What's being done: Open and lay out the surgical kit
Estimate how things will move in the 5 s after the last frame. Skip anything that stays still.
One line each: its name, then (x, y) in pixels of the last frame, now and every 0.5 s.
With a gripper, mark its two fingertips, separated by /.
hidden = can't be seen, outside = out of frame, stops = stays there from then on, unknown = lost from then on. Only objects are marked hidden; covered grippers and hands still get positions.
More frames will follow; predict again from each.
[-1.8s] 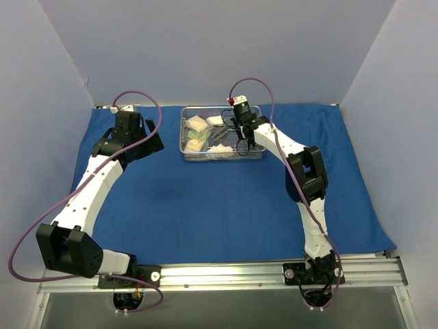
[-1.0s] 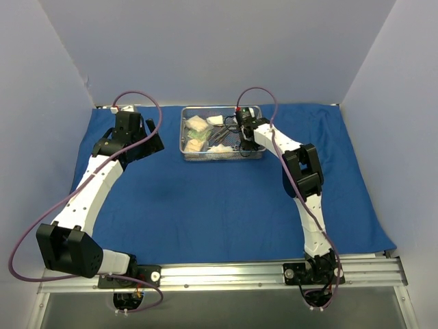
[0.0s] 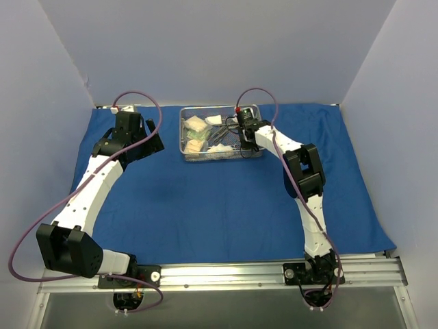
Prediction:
robot's left gripper: (140, 155)/(161, 146) (140, 155)/(162, 146) (140, 155)/(162, 146) (141, 155)/(163, 146) (141, 155)/(163, 146) (141, 155)/(163, 146) (141, 155)/(163, 146) (140, 155)/(162, 145) (145, 158)/(166, 148) (152, 167)/(172, 158) (152, 169)/(172, 159)
robot's right gripper: (248, 147)/(248, 147) (244, 139)/(244, 139) (240, 134)/(242, 134) (241, 144)/(243, 144) (241, 143)/(241, 143) (243, 142)/(243, 142) (241, 130)/(241, 130) (241, 124)/(241, 124) (267, 150)/(267, 150) (285, 183)/(285, 183) (283, 190)/(283, 190)

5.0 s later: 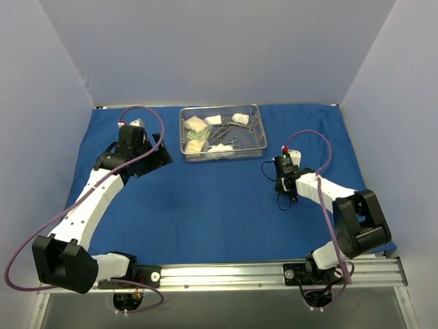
robot's left gripper: (152, 168)/(172, 159) (150, 169)/(171, 160) (147, 167)/(169, 157) (149, 160)/(170, 150) (148, 161)/(169, 152) stops
robot's right gripper: (284, 191)/(284, 191) (282, 190)/(287, 191) (265, 141)/(288, 143) (240, 131)/(259, 123) (239, 131)/(252, 122) (235, 129)/(245, 123) (237, 126)/(243, 123) (239, 124)/(239, 124) (237, 127)/(237, 127) (235, 117)/(236, 116) (241, 111)/(241, 110)

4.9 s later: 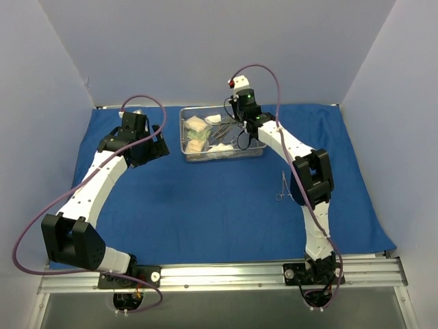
robot's left gripper: (146, 161)/(167, 152) (147, 165)/(168, 155) (148, 172)/(169, 161) (148, 174)/(169, 163) stops
robot's right gripper: (239, 111)/(240, 110) (245, 130)/(246, 130) (225, 177)/(226, 177) (231, 181)/(232, 181) (243, 183)/(244, 183) (241, 185)/(241, 185) (239, 188)/(240, 188) (243, 188)/(244, 188) (243, 189)/(244, 189) (242, 189)/(243, 189) (232, 186)/(253, 185)

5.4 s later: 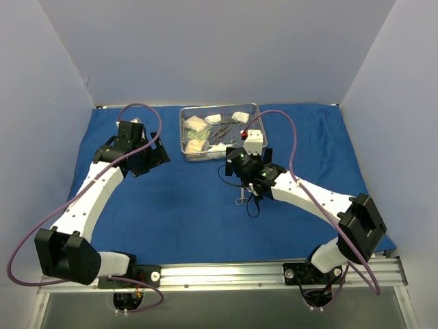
steel ring-handled forceps: (229, 123) (229, 123) (229, 123) (229, 123) (229, 123) (229, 123) (229, 123) (229, 125) (230, 129) (231, 131) (231, 132)
robot's left gripper: (149, 170)/(170, 160) (150, 156)/(170, 145) (158, 146)/(177, 136) (171, 148)/(189, 140) (176, 148)/(194, 141) (178, 151)/(195, 144) stops
robot's right gripper: (235, 165)/(260, 166) (252, 128)/(276, 132) (235, 127)/(255, 122) (233, 128)/(246, 116) (230, 128)/(239, 119) (230, 124)/(238, 118) (231, 126)/(237, 121) (234, 128)/(237, 125) (235, 130)/(236, 129) (239, 135)/(241, 134) (236, 135)/(238, 132)

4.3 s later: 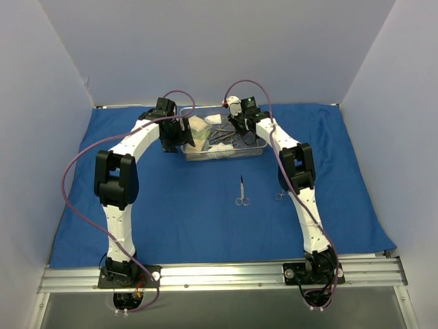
steel ring-handled forceps: (231, 131) (231, 132) (231, 132) (233, 130) (236, 129) (237, 126) (239, 124) (249, 130) (256, 135) hidden hidden
robot's left gripper: (178, 151)/(195, 145) (178, 153)/(195, 147) (178, 153)/(195, 148) (178, 153)/(195, 148) (180, 154)/(197, 149) (180, 154)/(197, 149) (180, 154)/(197, 148) (177, 141)/(196, 135) (174, 145)/(193, 138) (174, 149)/(194, 143) (174, 150)/(194, 144)
robot's right gripper: (237, 132)/(237, 131) (238, 135)/(241, 133) (234, 135)/(237, 132) (235, 134)/(235, 134) (239, 132)/(239, 132) (235, 128)/(235, 128) (238, 122)/(238, 122) (241, 129)/(241, 129) (248, 134)/(249, 134) (251, 126)/(258, 118) (251, 142)/(253, 131)

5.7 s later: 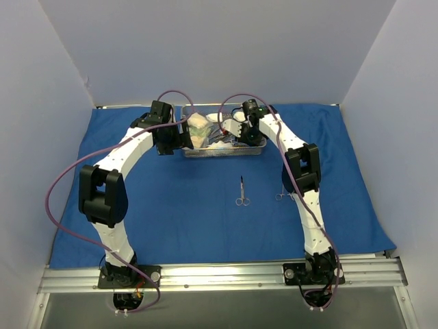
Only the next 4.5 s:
robot's left gripper: (174, 153)/(193, 147) (174, 153)/(193, 147) (171, 151)/(191, 143) (162, 163)/(182, 153) (154, 171)/(174, 160) (148, 178)/(169, 167) (147, 180)/(168, 169) stops
robot's right gripper: (252, 145)/(252, 144) (252, 129)/(252, 128) (257, 116)/(257, 115) (237, 135)/(238, 135) (222, 162)/(223, 162) (221, 175)/(222, 175) (253, 176)/(254, 176) (290, 169)/(291, 170) (305, 173)/(306, 173) (301, 176)/(304, 176)

